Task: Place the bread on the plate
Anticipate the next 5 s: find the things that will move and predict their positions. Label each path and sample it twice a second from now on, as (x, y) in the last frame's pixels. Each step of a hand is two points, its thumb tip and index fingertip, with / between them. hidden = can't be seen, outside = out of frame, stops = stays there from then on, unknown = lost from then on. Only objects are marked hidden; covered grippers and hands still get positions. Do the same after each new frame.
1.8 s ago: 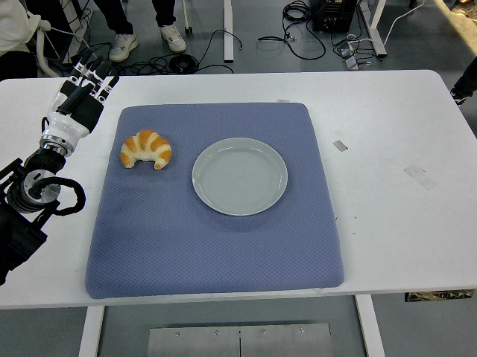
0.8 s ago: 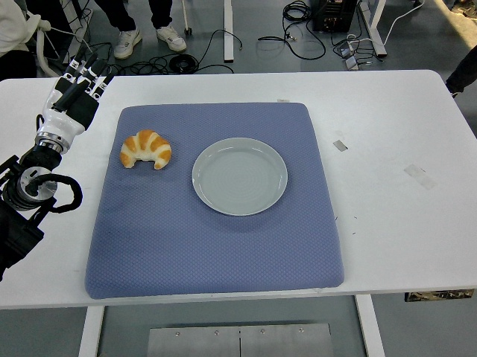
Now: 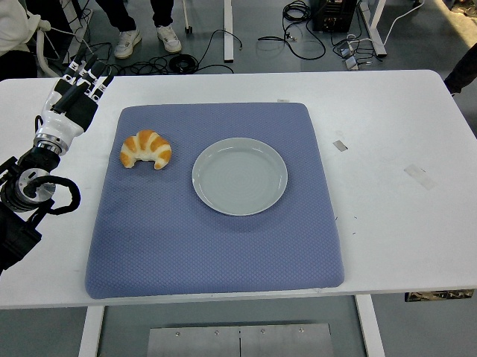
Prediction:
croissant bread: (146, 149) (146, 149) (146, 149) (146, 149) (146, 149) (146, 149) (146, 149) (146, 149) (147, 148) (146, 144) (159, 136)
five-fingered robot hand: (104, 64)/(84, 48) (115, 69)/(96, 50) (125, 72)/(106, 45) (144, 103)/(127, 53) (138, 121)/(135, 54) (139, 151)/(148, 89) (137, 162)/(148, 106) (146, 166)/(158, 111) (154, 164)/(165, 119) (152, 155)/(161, 128) (164, 146)/(172, 125)

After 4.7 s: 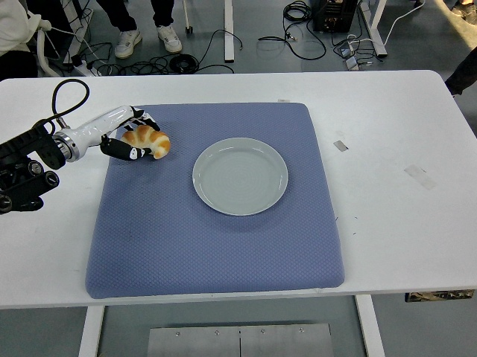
croissant bread: (145, 141) (169, 133) (200, 137) (231, 156) (241, 164) stops
five-fingered robot hand: (151, 151)/(159, 129) (173, 142)/(182, 122) (204, 146)/(214, 126) (234, 165)/(247, 147) (244, 173)/(258, 156) (244, 172)/(258, 155) (245, 176)/(265, 145) (253, 170)/(277, 118) (257, 147)/(273, 85) (234, 107)/(229, 47) (190, 78)/(166, 27)

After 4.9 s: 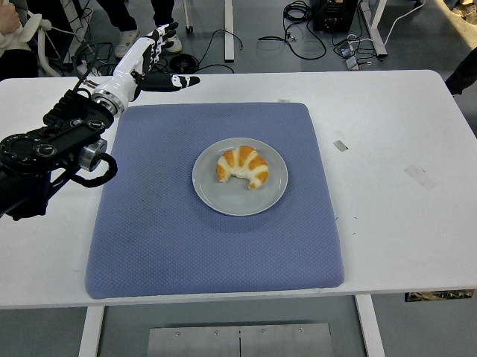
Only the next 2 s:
five-fingered robot hand: (200, 80)/(177, 25) (161, 74)/(132, 33) (133, 61)/(105, 28) (114, 51)/(90, 32) (116, 61)/(97, 45)

